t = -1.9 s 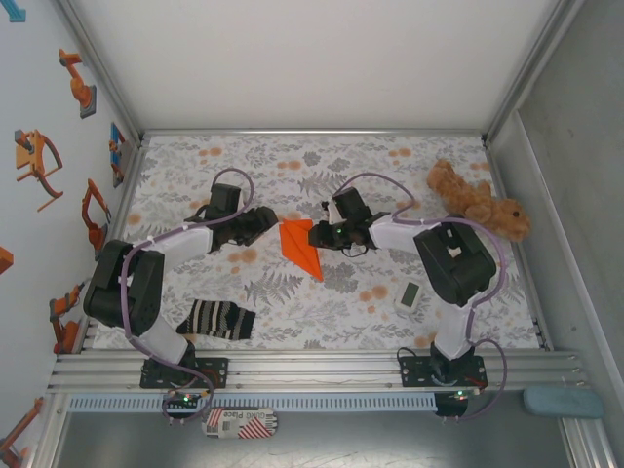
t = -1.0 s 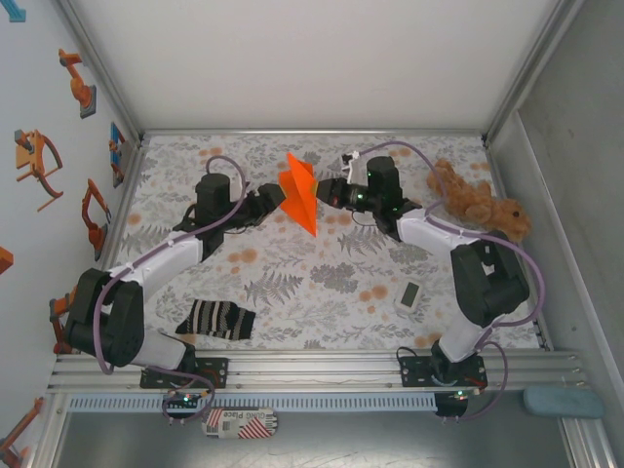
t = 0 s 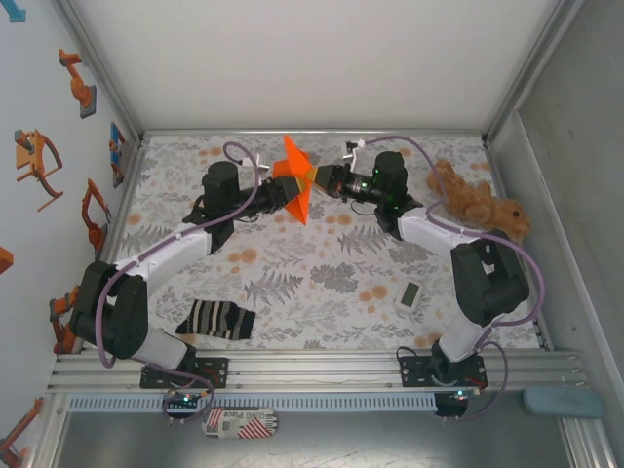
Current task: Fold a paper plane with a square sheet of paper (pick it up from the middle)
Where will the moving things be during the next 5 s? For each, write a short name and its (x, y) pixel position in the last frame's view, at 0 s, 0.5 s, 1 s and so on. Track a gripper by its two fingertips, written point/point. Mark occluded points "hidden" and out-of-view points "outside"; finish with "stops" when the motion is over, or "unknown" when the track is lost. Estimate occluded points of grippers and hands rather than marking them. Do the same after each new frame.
orange folded paper: (295, 178) (299, 174) (297, 176) (273, 190) (263, 204) (278, 210) (283, 218) (284, 222) (286, 224) (289, 225) (292, 225)
robot's left gripper: (302, 190)/(306, 188) (303, 186)/(305, 185) (298, 186)/(299, 186) (277, 192)/(279, 192) (267, 210)/(269, 211) (276, 222)/(278, 223) (281, 228)/(285, 231) (295, 241)/(308, 247) (277, 226)/(295, 227) (269, 230)/(285, 229) (276, 231)/(289, 226)
robot's right gripper: (307, 175)/(307, 175) (309, 172)/(309, 172) (322, 174)/(324, 178) (359, 188)/(369, 191) (375, 194)/(408, 202) (382, 197)/(411, 205) (383, 201)/(410, 210) (382, 201)/(409, 212) (375, 204)/(400, 215) (369, 205)/(393, 216) (363, 209)/(384, 221)

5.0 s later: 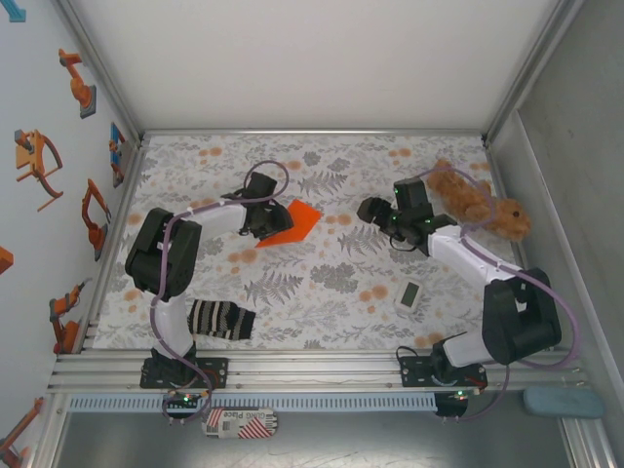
orange folded paper: (293, 225) (318, 231) (319, 230) (318, 230) (317, 229) (317, 228) (318, 227) (323, 224) (329, 223) (331, 227) (332, 228)
robot's left gripper: (277, 231)/(290, 226) (304, 242)/(313, 234) (305, 242)/(309, 238) (304, 242)/(307, 238) (304, 242)/(307, 238) (305, 242)/(307, 238) (303, 239)/(310, 230) (300, 226)/(315, 224) (309, 237)/(324, 246) (319, 237)/(330, 250) (322, 240)/(330, 251)
robot's right gripper: (362, 211)/(382, 223) (342, 233)/(353, 244) (329, 243)/(336, 250) (328, 239)/(332, 243) (328, 239)/(332, 244) (322, 232)/(325, 235) (325, 235)/(325, 235) (333, 227)/(333, 227) (337, 229)/(337, 229) (337, 234)/(337, 234) (336, 235)/(337, 235)

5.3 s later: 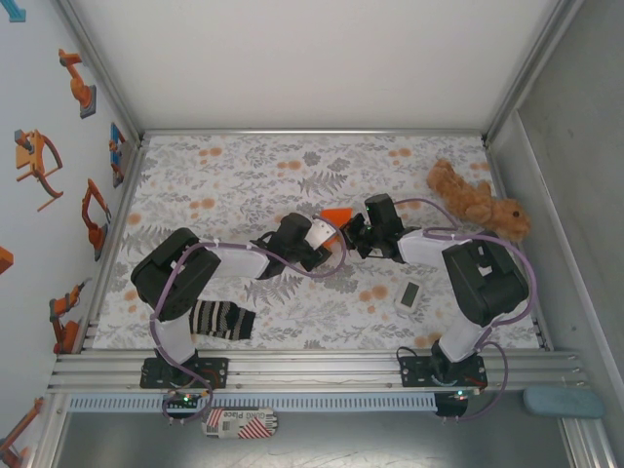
orange folded paper: (331, 227) (333, 228) (332, 229) (326, 227) (325, 228) (327, 229) (326, 231) (333, 234) (340, 237) (344, 240) (343, 243)
robot's left gripper: (322, 241)/(329, 251) (324, 243)/(329, 251) (323, 247)/(327, 252) (320, 245)/(323, 248) (321, 246)/(325, 247) (321, 248)/(324, 249) (321, 249)/(325, 250) (318, 243)/(322, 246) (323, 246)/(326, 250) (331, 250)/(333, 254) (333, 254)/(336, 259)
robot's right gripper: (336, 235)/(336, 235) (336, 235)/(336, 236) (337, 229)/(345, 244) (349, 224)/(360, 238) (343, 231)/(357, 241) (334, 227)/(348, 235) (330, 231)/(345, 238) (347, 211)/(361, 221) (351, 219)/(363, 235) (351, 222)/(362, 239) (346, 240)/(353, 253)

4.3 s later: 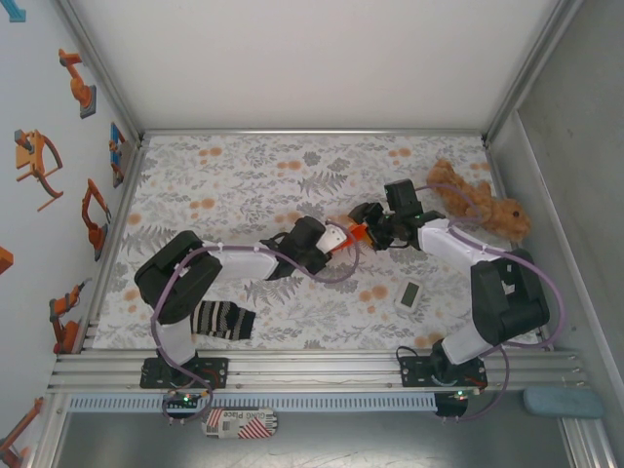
orange folded paper: (344, 239) (344, 241) (343, 244) (342, 247) (342, 246) (342, 246) (345, 243) (348, 241) (340, 235) (329, 229) (320, 223)
robot's left gripper: (327, 247)/(330, 251) (332, 252)/(334, 257) (332, 252)/(336, 260) (321, 256)/(327, 266) (324, 256)/(328, 264) (326, 258)/(329, 264) (326, 260)/(328, 264) (325, 260)/(328, 263) (307, 250)/(310, 251) stops
robot's right gripper: (351, 219)/(362, 236) (348, 239)/(357, 254) (348, 247)/(349, 249) (348, 247)/(348, 247) (348, 248)/(348, 249) (348, 249)/(348, 250) (348, 237)/(357, 253) (362, 231)/(374, 245) (355, 229)/(369, 239) (328, 236)/(344, 242) (322, 235)/(339, 240)

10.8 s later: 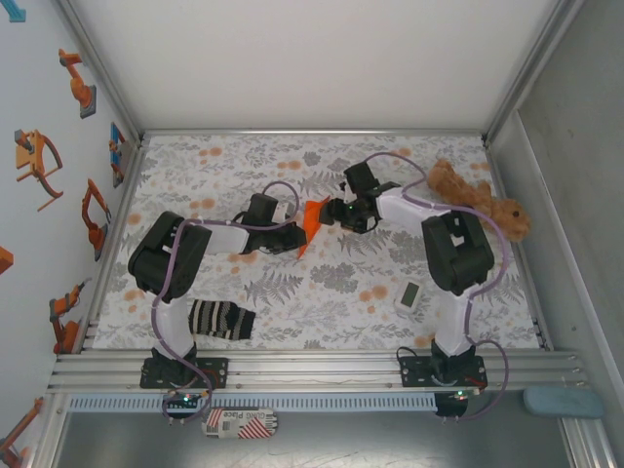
robot's left gripper: (306, 242)/(308, 242) (307, 243)/(308, 243) (307, 243)/(309, 243) (307, 243)/(309, 243) (307, 243)/(309, 243) (306, 243)/(310, 242) (299, 231)/(304, 230) (309, 241)/(311, 240) stops
robot's right gripper: (322, 221)/(340, 227) (313, 221)/(317, 222) (307, 221)/(309, 221) (309, 226)/(311, 227) (309, 228)/(311, 229) (309, 228)/(311, 229) (309, 228)/(312, 229) (309, 228)/(311, 229) stops

